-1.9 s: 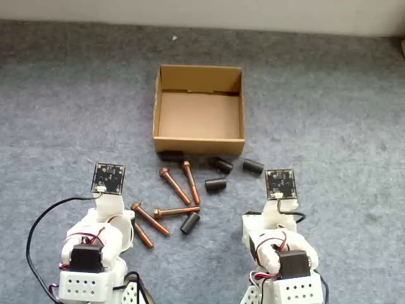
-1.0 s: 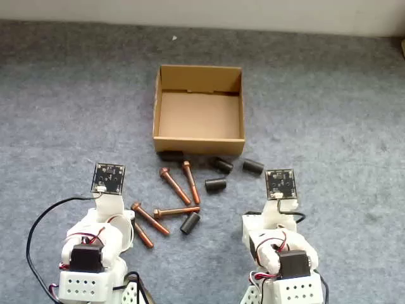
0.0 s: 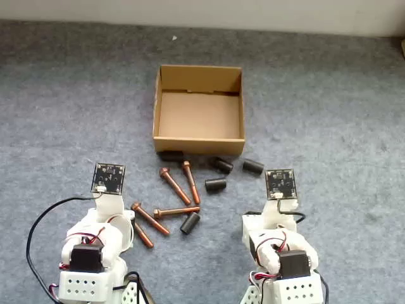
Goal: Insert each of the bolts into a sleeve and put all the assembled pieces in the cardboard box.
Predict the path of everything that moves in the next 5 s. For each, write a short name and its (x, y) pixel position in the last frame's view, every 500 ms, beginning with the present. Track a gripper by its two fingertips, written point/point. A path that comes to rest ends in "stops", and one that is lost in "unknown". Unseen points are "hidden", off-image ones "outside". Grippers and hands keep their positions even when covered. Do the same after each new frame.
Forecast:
left gripper: (116, 213)/(122, 214) (117, 213)/(123, 214) (120, 214)/(126, 215) (112, 212)/(118, 213) (98, 211)/(104, 212) stops
right gripper: (258, 213)/(266, 213) (258, 213)/(266, 213) (258, 213)/(266, 213) (276, 210)/(284, 211) (284, 186)/(298, 187) (255, 183)/(271, 176) (237, 186)/(252, 175) (225, 189)/(238, 176) (213, 193)/(224, 177) (211, 194)/(221, 178) (214, 192)/(220, 178)

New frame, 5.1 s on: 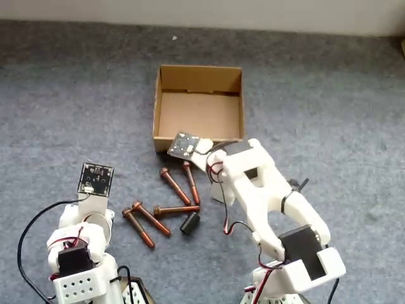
copper bolt: (175, 186) (175, 186) (175, 186) (175, 186) (175, 186) (175, 186) (175, 186) (175, 186) (170, 184) (162, 174) (157, 148)
black sleeve: hidden hidden hidden hidden hidden (270, 178) (270, 178) (270, 179) (269, 179) (259, 186) (231, 170)
left gripper: (96, 213)/(103, 214) (96, 213)/(103, 214) (96, 213)/(103, 214) (105, 204)/(114, 206) (115, 193)/(129, 197) (126, 182)/(144, 187) (145, 178)/(164, 182) (158, 178)/(177, 181) (166, 177)/(175, 179) (159, 165)/(168, 167) (153, 142)/(163, 143)
right gripper: (215, 192)/(220, 179) (216, 192)/(220, 180) (219, 190)/(225, 179) (232, 188)/(240, 180) (247, 185)/(257, 180) (262, 182)/(274, 180) (265, 181)/(277, 181) (264, 182)/(277, 182) (263, 182)/(276, 182) (254, 189)/(266, 187) (224, 171)/(239, 169)

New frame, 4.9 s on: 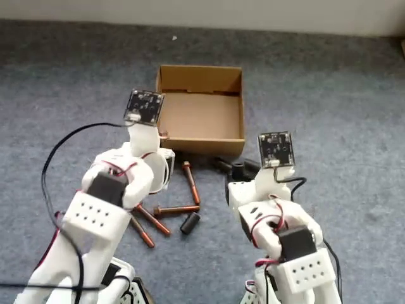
copper bolt: (158, 152) (151, 132) (140, 138) (154, 141) (162, 147) (170, 156) (177, 161) (185, 174) (207, 159) (204, 120) (200, 111)
black sleeve: (238, 172) (206, 159) (180, 181) (176, 173) (177, 177) (178, 177) (179, 175) (185, 174) (207, 158) (204, 119) (200, 109)
left gripper: (154, 146)/(164, 148) (146, 128)/(158, 127) (134, 134)/(147, 132) (146, 139)/(159, 136) (154, 144)/(169, 142) (163, 154)/(177, 153) (170, 158)/(184, 159) (159, 157)/(189, 166) (130, 146)/(148, 146) (113, 141)/(127, 138) (110, 140)/(124, 137)
right gripper: (230, 174)/(245, 172) (197, 163)/(213, 160) (172, 184)/(188, 179) (167, 175)/(183, 166) (169, 180)/(183, 170) (170, 181)/(184, 170) (172, 181)/(186, 170) (181, 177)/(193, 165) (198, 157)/(214, 152) (194, 118)/(212, 116) (191, 109)/(207, 107)

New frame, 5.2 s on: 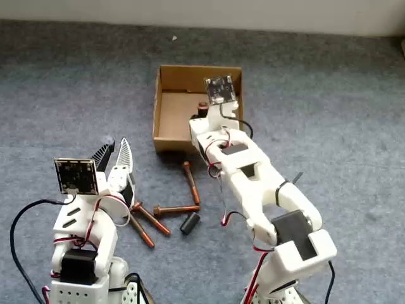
copper bolt: (202, 119) hidden (232, 125) stops
black sleeve: (202, 117) hidden (232, 129) hidden hidden hidden hidden (232, 129) hidden (232, 129) (232, 129)
black sleeve: hidden hidden hidden hidden hidden hidden hidden hidden (233, 173) (246, 175) (265, 168)
left gripper: (111, 140)/(124, 137) (111, 140)/(124, 137) (111, 140)/(124, 137) (111, 140)/(124, 137) (111, 140)/(124, 137) (111, 140)/(124, 137) (111, 140)/(124, 137) (111, 140)/(124, 137) (111, 140)/(124, 137) (115, 144)/(126, 141) (139, 146)/(152, 148)
right gripper: (194, 117)/(209, 115) (206, 121)/(227, 116) (234, 152)/(255, 140) (245, 171)/(263, 156) (247, 175)/(262, 160) (247, 174)/(259, 161) (246, 172)/(256, 160) (241, 166)/(252, 157) (230, 175)/(243, 168) (239, 178)/(253, 175) (257, 169)/(272, 168)

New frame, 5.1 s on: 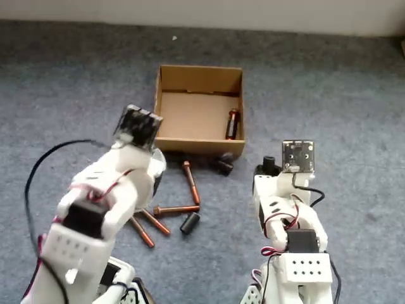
copper bolt: (191, 182) (191, 182) (190, 183) (187, 184) (182, 186) (179, 187) (178, 185) (175, 181) (172, 176) (169, 165) (165, 153)
black sleeve: (269, 166) (273, 165) (273, 165) (273, 165) (273, 165) (273, 165) (271, 166) (265, 170) (258, 174) (240, 175) (219, 177)
left gripper: (145, 146)/(158, 149) (163, 161)/(177, 164) (176, 171)/(189, 173) (177, 174)/(190, 176) (170, 172)/(185, 174) (165, 175)/(184, 179) (164, 178)/(185, 183) (166, 173)/(182, 177) (168, 169)/(178, 172) (165, 159)/(176, 160) (159, 149)/(172, 149)
right gripper: (261, 167)/(277, 167) (265, 166)/(280, 167) (265, 166)/(281, 167) (265, 166)/(281, 167) (265, 166)/(281, 167) (265, 166)/(281, 167) (263, 168)/(278, 168) (256, 172)/(272, 171) (250, 176)/(266, 175) (231, 176)/(248, 174) (209, 179)/(226, 175)

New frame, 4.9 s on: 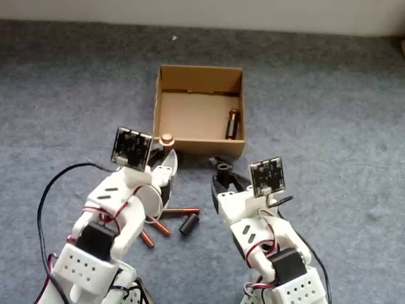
copper bolt: (166, 154) (161, 150) (164, 151) (172, 154) (173, 156) (173, 157) (176, 163) (196, 167) (220, 155) (222, 156) (216, 115)
black sleeve: (223, 175) (200, 180) (186, 176) (184, 174) (181, 175) (180, 176) (180, 176) (196, 167) (220, 155) (222, 156) (216, 113)
left gripper: (161, 149)/(173, 150) (154, 146)/(168, 144) (156, 146)/(171, 145) (163, 150)/(178, 149) (164, 151)/(179, 149) (165, 152)/(180, 151) (162, 153)/(187, 158) (147, 147)/(166, 150) (130, 143)/(137, 142) (129, 147)/(135, 147) (122, 147)/(127, 147)
right gripper: (214, 176)/(231, 174) (191, 182)/(207, 175) (177, 179)/(192, 169) (176, 178)/(190, 166) (174, 179)/(187, 166) (173, 180)/(187, 167) (173, 180)/(187, 167) (188, 169)/(203, 160) (210, 152)/(228, 149) (212, 153)/(230, 150) (206, 114)/(223, 111)

